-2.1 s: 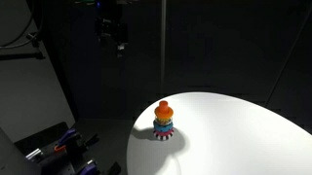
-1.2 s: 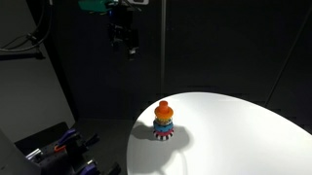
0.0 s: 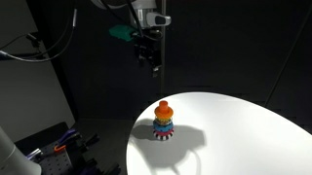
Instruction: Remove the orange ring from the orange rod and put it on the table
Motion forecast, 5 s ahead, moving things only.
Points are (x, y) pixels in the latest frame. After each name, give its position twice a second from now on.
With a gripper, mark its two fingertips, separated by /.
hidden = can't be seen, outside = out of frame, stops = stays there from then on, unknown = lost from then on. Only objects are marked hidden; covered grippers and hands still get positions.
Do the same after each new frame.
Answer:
orange ring: (164, 112) (164, 112) (164, 112) (164, 112) (164, 112) (164, 112) (164, 112) (165, 111) (167, 108) (167, 102) (168, 97)
stacking toy with orange rod: (163, 123) (163, 123) (163, 123) (163, 123) (163, 123) (163, 123) (163, 123) (164, 122) (165, 120) (166, 115) (166, 111)
gripper: (153, 77)/(142, 70) (153, 81)/(143, 74) (157, 95)/(147, 86) (161, 106)/(151, 96) (161, 112)/(151, 101) (162, 117)/(153, 106) (163, 118)/(155, 108) (165, 117)/(158, 108) (167, 113)/(161, 106) (167, 104)/(163, 99) (168, 101)/(163, 95)

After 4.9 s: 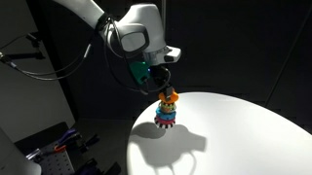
orange ring: (168, 97) (168, 97) (169, 97) (171, 95) (179, 95) (189, 104) (186, 123) (179, 137) (170, 149) (170, 160) (163, 158)
stacking toy with orange rod: (166, 111) (167, 112) (168, 112) (170, 122) stops
gripper: (168, 101)/(163, 95) (168, 101)/(163, 95) (168, 101)/(163, 95) (169, 99)/(164, 93) (178, 99)/(173, 93) (187, 111)/(182, 102) (185, 131)/(179, 119) (178, 146)/(172, 133) (173, 157)/(164, 140) (170, 157)/(162, 140) (161, 133)/(151, 120)

